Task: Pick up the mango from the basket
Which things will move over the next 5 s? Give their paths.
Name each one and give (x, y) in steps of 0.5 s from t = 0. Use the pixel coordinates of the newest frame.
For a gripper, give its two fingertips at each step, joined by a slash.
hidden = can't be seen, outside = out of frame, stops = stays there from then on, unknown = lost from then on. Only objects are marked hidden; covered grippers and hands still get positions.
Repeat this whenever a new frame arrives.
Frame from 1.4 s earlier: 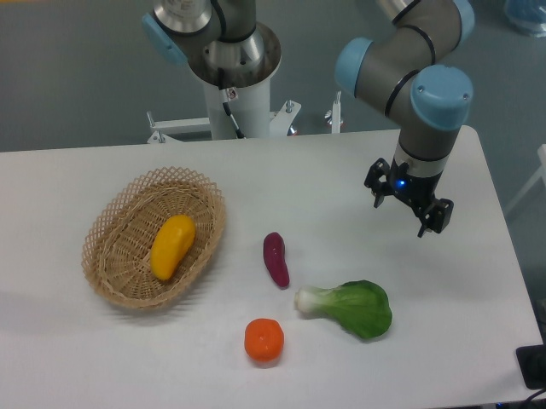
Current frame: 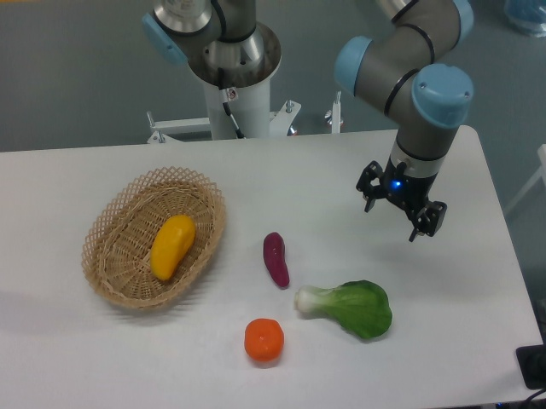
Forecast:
yellow mango: (172, 246) (172, 246) (172, 246) (172, 246) (172, 246) (172, 246) (172, 246) (173, 247) (177, 246) (193, 249) (251, 252)
gripper: (412, 237)/(371, 210) (383, 247)/(340, 223) (318, 263)/(274, 241) (247, 254)/(206, 231) (214, 247)/(172, 228) (200, 249)/(160, 230) (195, 254)/(154, 236) (186, 253)/(159, 241) (187, 249)/(161, 238) (203, 251)/(175, 241) (253, 256)/(222, 247)

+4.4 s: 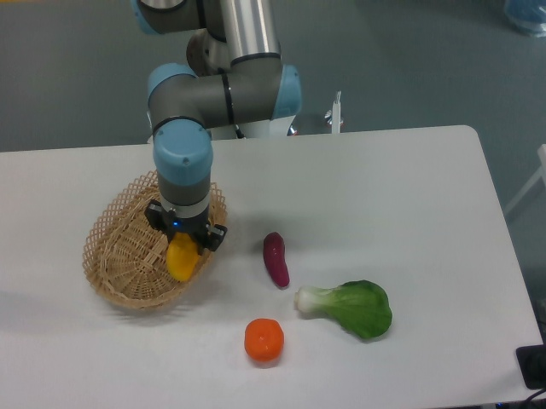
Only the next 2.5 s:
yellow mango: (186, 249) (245, 251) (304, 254) (338, 245) (361, 240) (378, 237)
gripper: (201, 250)/(173, 239) (244, 256)/(213, 247) (323, 252)/(292, 244) (353, 244)/(326, 234) (379, 241)/(353, 229) (391, 241)/(365, 227)

